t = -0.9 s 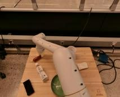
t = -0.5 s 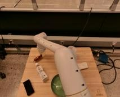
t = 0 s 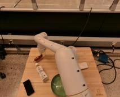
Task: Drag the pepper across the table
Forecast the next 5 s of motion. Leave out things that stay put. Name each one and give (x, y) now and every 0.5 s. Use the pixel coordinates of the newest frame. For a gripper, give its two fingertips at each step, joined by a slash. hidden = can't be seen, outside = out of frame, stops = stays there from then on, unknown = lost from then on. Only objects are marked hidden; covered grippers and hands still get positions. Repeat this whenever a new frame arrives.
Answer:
red pepper: (38, 58) (39, 58) (41, 58) (43, 58) (44, 57) (45, 57) (47, 58) (48, 58) (49, 58) (51, 58) (52, 59)
robot's right gripper: (43, 56)/(42, 56) (44, 56)/(43, 56) (46, 56)/(45, 56) (47, 56)/(46, 56) (48, 56)/(47, 56) (49, 56)/(48, 56) (51, 56)/(50, 56) (52, 57)/(51, 56) (53, 57)/(53, 57) (55, 57)/(54, 57) (56, 57)/(55, 57)

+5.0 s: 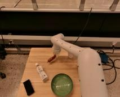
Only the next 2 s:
red pepper: (52, 59) (53, 59) (56, 59) (56, 60) (57, 60)
robot's right gripper: (56, 57)/(55, 57) (57, 58)/(57, 58) (60, 58)/(59, 58) (60, 59)/(60, 59) (60, 59)/(60, 59)

